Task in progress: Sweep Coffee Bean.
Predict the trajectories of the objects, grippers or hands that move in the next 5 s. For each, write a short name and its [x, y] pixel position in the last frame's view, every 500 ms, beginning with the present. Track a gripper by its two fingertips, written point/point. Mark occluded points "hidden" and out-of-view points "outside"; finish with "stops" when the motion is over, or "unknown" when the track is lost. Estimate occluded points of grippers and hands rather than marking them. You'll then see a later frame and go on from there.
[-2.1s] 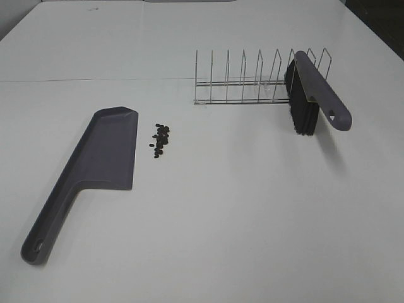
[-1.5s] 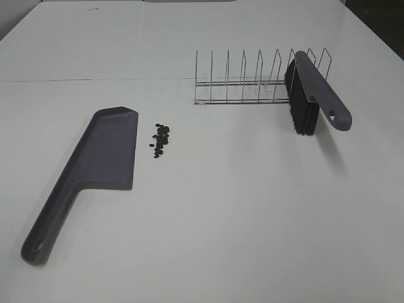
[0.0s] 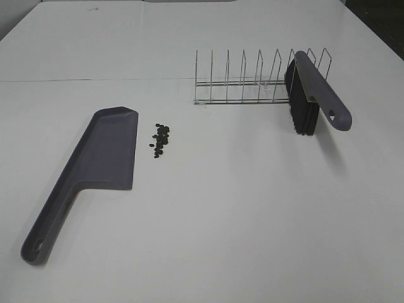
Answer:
left gripper: outside outside outside outside outside outside outside outside [9, 156]/[45, 153] [23, 192]/[64, 189] [32, 203]/[70, 203]

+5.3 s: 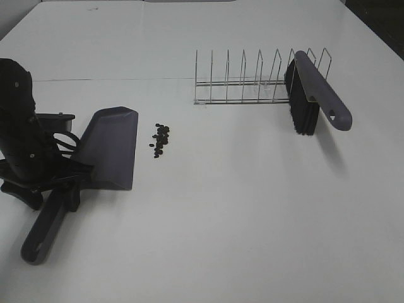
gray dustpan: [90, 169] [87, 165] [85, 155] [83, 143] [82, 133] stops
left gripper: [37, 209]/[74, 210] [42, 203]/[69, 205] [42, 194]/[67, 196] [41, 184]/[67, 186] [40, 175]/[67, 177] stops

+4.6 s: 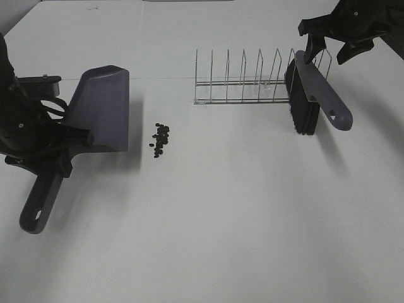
gray dustpan: [82, 133] [82, 133] [82, 133] [82, 133] [82, 133] [85, 141] [90, 153] [97, 163] [113, 163] stops
gray brush with black bristles: [313, 95] [315, 95] [318, 95] [322, 87] [333, 49] [337, 44] [332, 56] [318, 79] [275, 143] [218, 160] [166, 150]
pile of coffee beans: [160, 140] [160, 140] [160, 140] [160, 140] [160, 140] [160, 140] [160, 140] [160, 140] [161, 140] [159, 140] [122, 153]
left gripper: [40, 175]/[67, 177] [40, 175]/[67, 177] [40, 175]/[67, 177] [40, 175]/[67, 177] [40, 175]/[67, 177] [43, 182]/[70, 183] [48, 192]/[74, 194] [55, 200]/[81, 203] [70, 199]/[95, 203] stops
right gripper: [307, 63]/[340, 64] [305, 71]/[333, 70] [304, 78]/[327, 77] [304, 77]/[324, 74] [315, 39]/[336, 36] [315, 33]/[338, 29] [306, 45]/[328, 40] [289, 67]/[311, 62] [247, 131]/[266, 126] [191, 149]/[211, 142] [140, 131]/[162, 126]

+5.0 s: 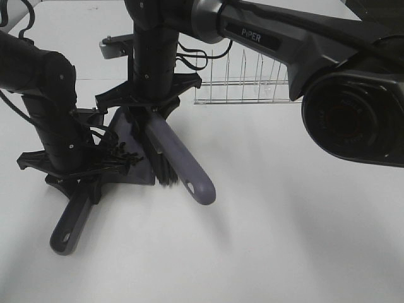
gray dustpan: [114, 163] [114, 163] [114, 163] [114, 163] [114, 163] [114, 163] [114, 163] [114, 163] [114, 163] [119, 162] [126, 160]
gray brush with black bristles: [166, 150] [198, 95] [238, 83] [315, 81] [343, 94] [343, 107] [335, 113] [326, 107] [319, 101] [315, 97] [312, 94]
pile of coffee beans: [122, 153] [122, 153] [122, 153] [122, 153] [122, 153] [122, 153] [122, 153] [122, 153] [122, 153] [125, 152] [131, 151]
left gripper: [71, 199]/[96, 203] [71, 199]/[96, 203] [71, 199]/[96, 203] [71, 199]/[96, 203] [71, 199]/[96, 203] [71, 199]/[96, 203] [71, 199]/[96, 203] [71, 199]/[96, 203] [71, 199]/[96, 203] [75, 199]/[101, 202] [83, 198]/[108, 201]
right gripper: [140, 131]/[162, 126] [169, 81]/[191, 75] [209, 72]/[231, 66] [284, 69]/[307, 63] [316, 82]/[339, 76] [320, 95]/[341, 89] [312, 100]/[333, 95] [306, 94]/[326, 90] [302, 88]/[322, 84] [302, 76]/[325, 73] [304, 58]/[333, 55]

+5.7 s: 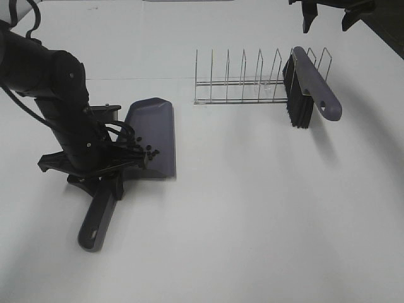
gray dustpan: [135, 158] [143, 162] stops
left gripper: [94, 196]/[119, 199] [101, 196]/[135, 196] [85, 155]/[132, 156] [17, 88]/[78, 93] outside outside outside outside outside outside outside
right gripper: [306, 33]/[344, 30] [303, 30]/[342, 29] [304, 16]/[344, 17] [335, 30]/[379, 27] [386, 86]/[403, 85] outside outside outside outside outside outside

